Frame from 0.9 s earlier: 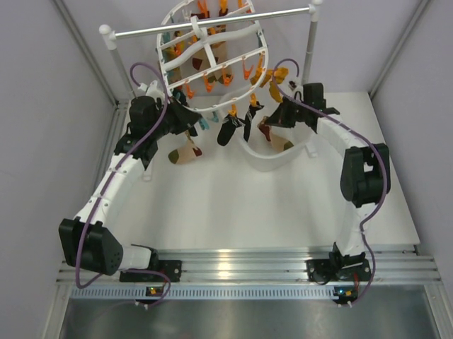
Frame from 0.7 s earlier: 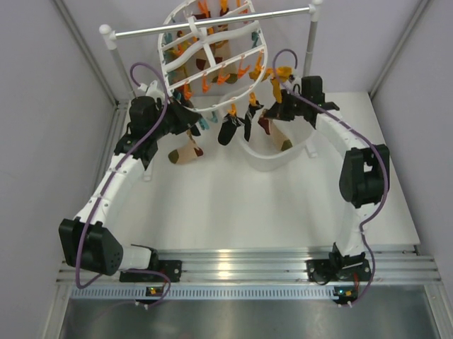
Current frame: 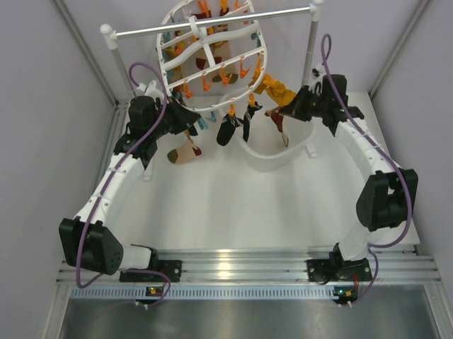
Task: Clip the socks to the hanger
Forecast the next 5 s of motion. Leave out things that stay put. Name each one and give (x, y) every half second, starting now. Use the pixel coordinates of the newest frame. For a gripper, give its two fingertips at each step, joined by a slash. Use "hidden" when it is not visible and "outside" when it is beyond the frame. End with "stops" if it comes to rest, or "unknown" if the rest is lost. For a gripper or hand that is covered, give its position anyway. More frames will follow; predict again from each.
beige striped sock with maroon cuff: (280, 125) (282, 132) (272, 150) (243, 147) (220, 158) (222, 161) (220, 150) (220, 150) (219, 147) (219, 146) (220, 143)
robot's right gripper: (280, 111)/(280, 112) (288, 126)/(288, 126) (279, 141)/(279, 142) (245, 125)/(246, 125) (220, 149)/(221, 149) (220, 153)/(220, 153) (215, 140)/(216, 141) (215, 140)/(215, 140) (214, 135)/(214, 136) (215, 132)/(215, 133) (217, 130)/(217, 131)

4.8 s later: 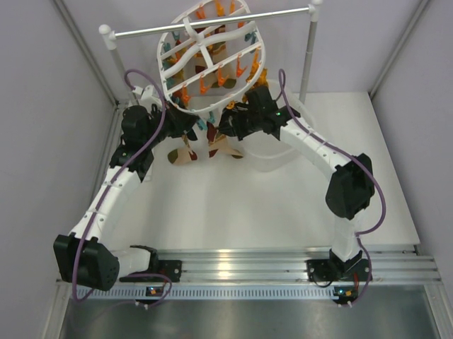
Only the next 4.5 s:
beige striped sock with maroon cuff: (220, 143) (220, 143) (219, 144) (218, 145) (216, 145) (214, 146) (216, 145) (215, 145) (213, 147) (210, 149)
white round clip hanger: (211, 54) (210, 54) (210, 54) (210, 54) (204, 57) (196, 61) stops
robot's left gripper: (196, 118)/(198, 117) (197, 118)/(198, 118) (199, 119)/(201, 119) (200, 119)/(201, 119) (198, 120)/(203, 119) (193, 129)/(209, 125) (187, 135)/(205, 132) (177, 152)/(198, 153) (156, 161)/(181, 164) (143, 170)/(170, 173)
robot's right gripper: (217, 130)/(217, 131) (216, 130)/(216, 131) (213, 131)/(214, 132) (213, 131)/(213, 132) (212, 130)/(212, 131) (208, 128)/(209, 129) (213, 129)/(217, 142) (242, 139)/(247, 154) (282, 137)/(297, 147) (306, 166)/(333, 161)

